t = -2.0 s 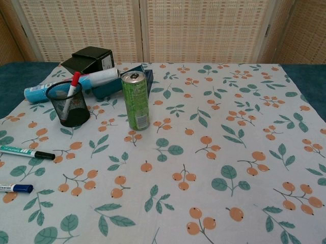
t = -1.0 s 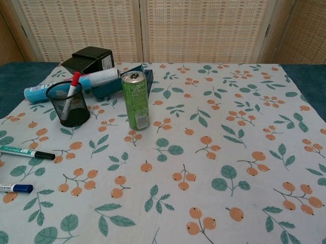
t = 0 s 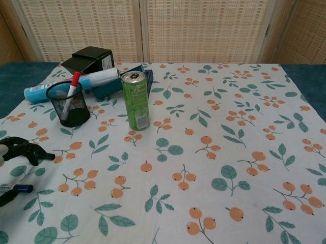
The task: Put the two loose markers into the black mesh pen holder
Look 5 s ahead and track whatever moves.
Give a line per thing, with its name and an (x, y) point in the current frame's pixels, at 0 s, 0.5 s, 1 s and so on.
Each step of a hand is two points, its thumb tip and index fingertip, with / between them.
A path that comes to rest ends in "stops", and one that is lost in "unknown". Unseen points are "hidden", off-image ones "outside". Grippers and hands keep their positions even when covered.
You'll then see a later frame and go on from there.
white marker with blue cap: (11, 188) (11, 188) (11, 188) (9, 191) (4, 172) hidden (25, 62) (57, 61) (71, 86) (71, 95) (71, 96)
five-fingered robot hand: (18, 191)/(46, 156) (12, 194)/(38, 163) (6, 198)/(30, 170) (6, 196)/(19, 181) (1, 172)/(7, 165) outside (25, 53)/(29, 33) (57, 52)/(61, 36) (65, 59)/(74, 40) (44, 65)/(57, 42) (8, 149)/(19, 123)

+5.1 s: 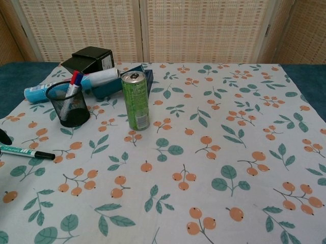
green marker with black cap: (24, 152) (24, 152) (24, 152) (22, 152) (13, 134) (17, 81) (52, 60) (70, 77) (73, 99) stops
five-fingered robot hand: (0, 170)/(10, 143) (23, 169)/(41, 146) (40, 166)/(57, 144) (41, 163)/(52, 150) (30, 141)/(36, 136) (27, 82)/(32, 77) (60, 51)/(64, 46) (74, 60)/(83, 47) (69, 70)/(88, 45) (23, 16)/(36, 0) outside

